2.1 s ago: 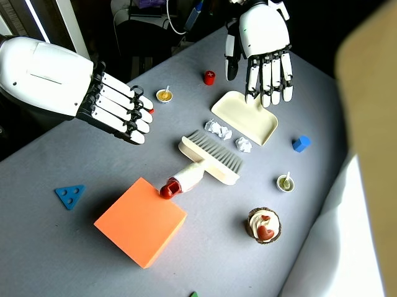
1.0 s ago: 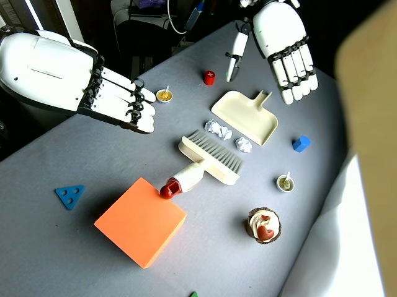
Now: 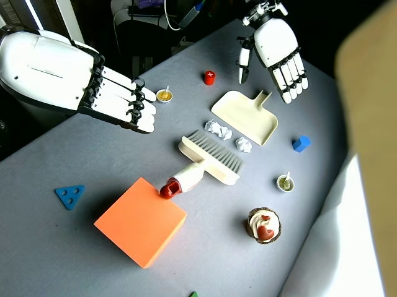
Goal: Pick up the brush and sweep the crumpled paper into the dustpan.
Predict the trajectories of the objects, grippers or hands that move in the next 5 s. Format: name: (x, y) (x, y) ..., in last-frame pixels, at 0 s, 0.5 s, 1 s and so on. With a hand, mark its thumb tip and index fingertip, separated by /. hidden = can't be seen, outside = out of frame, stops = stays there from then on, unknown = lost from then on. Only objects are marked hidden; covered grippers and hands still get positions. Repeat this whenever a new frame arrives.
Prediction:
left robot hand: (115, 84)/(154, 98) (115, 84)/(155, 97) (115, 84)/(155, 97) (115, 84)/(156, 96) (115, 84)/(156, 96) (115, 84)/(156, 95) (115, 84)/(156, 95) (115, 84)/(156, 96) (128, 97)/(172, 101) (143, 119)/(194, 119) (158, 141)/(211, 139)
right robot hand: (241, 82)/(288, 102) (243, 88)/(283, 107) (245, 92)/(279, 111) (245, 93)/(279, 111) (245, 95)/(276, 114) (247, 96)/(274, 113) (253, 96)/(271, 108) (253, 95)/(270, 107) (252, 97)/(270, 109) (256, 100)/(274, 112) (260, 102)/(278, 114)

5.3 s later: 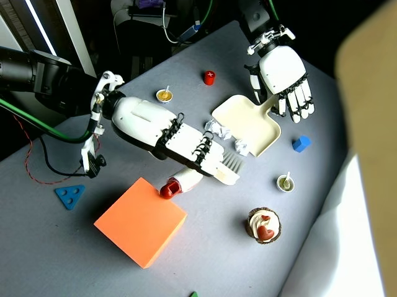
cream brush with red handle tip: (204, 161) (204, 161) (204, 161) (204, 161) (204, 161) (197, 160) (194, 161) (191, 154) (195, 139) (204, 128) (210, 128)
crumpled paper ball: (243, 147) (242, 148) (241, 148) (241, 148) (240, 149) (242, 140) (242, 138) (242, 139) (242, 142) stops
left robot hand: (166, 153)/(222, 150) (173, 166)/(234, 165) (181, 178)/(242, 179) (187, 181)/(248, 180) (188, 181)/(239, 183) (179, 187)/(216, 186) (176, 192)/(209, 185) (180, 194)/(206, 176) (189, 178)/(211, 160) (196, 164)/(216, 146) (202, 164)/(223, 144)

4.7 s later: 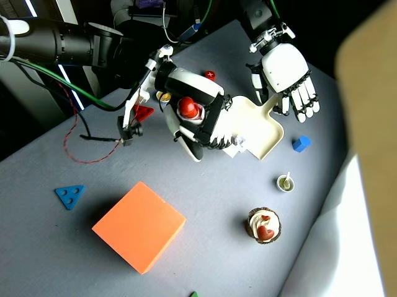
cream brush with red handle tip: (208, 123) (212, 131) (220, 129) (223, 126) (225, 122) (227, 118) (229, 122) (232, 127) (234, 128) (237, 127) (221, 132)
crumpled paper ball: (239, 142) (239, 143) hidden hidden hidden hidden hidden hidden hidden hidden (247, 129)
left robot hand: (198, 159)/(218, 140) (204, 167)/(226, 147) (214, 165)/(234, 145) (219, 160)/(239, 139) (223, 154)/(244, 133) (227, 148)/(248, 127) (230, 154)/(251, 132) (232, 163)/(252, 141) (235, 167)/(255, 143) (238, 168)/(257, 142) (216, 170)/(238, 148)

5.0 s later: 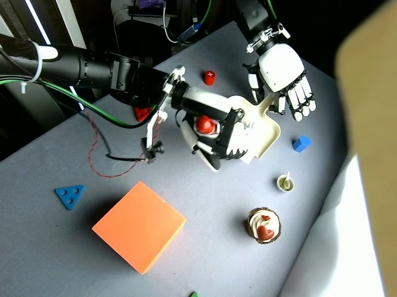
cream brush with red handle tip: (221, 132) (228, 133) (230, 131) (232, 131) (233, 131) (220, 130) (202, 135) (199, 133) (201, 131) (187, 136) (176, 149)
left robot hand: (216, 170)/(238, 148) (225, 170)/(247, 150) (228, 166)/(249, 147) (230, 167)/(251, 146) (231, 168)/(253, 145) (216, 166)/(241, 146) (194, 176)/(226, 155) (190, 173)/(224, 149) (196, 168)/(227, 139) (188, 145)/(220, 125) (176, 142)/(209, 131)
right robot hand: (258, 103)/(280, 113) (258, 102)/(279, 113) (257, 102)/(279, 113) (258, 102)/(279, 113) (258, 102)/(280, 113) (258, 102)/(280, 113) (258, 102)/(280, 113) (256, 106)/(279, 119) (256, 106)/(281, 121) (255, 106)/(279, 121) (254, 107)/(277, 122)

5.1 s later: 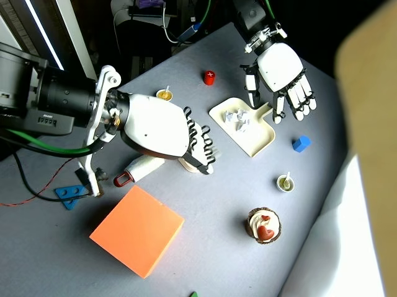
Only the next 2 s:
left robot hand: (174, 142)/(207, 134) (167, 140)/(198, 134) (166, 139)/(198, 136) (168, 136)/(201, 134) (169, 132)/(202, 131)
right robot hand: (254, 107)/(277, 122) (254, 107)/(278, 123) (248, 108)/(278, 127) (244, 108)/(283, 127) (250, 105)/(296, 124)

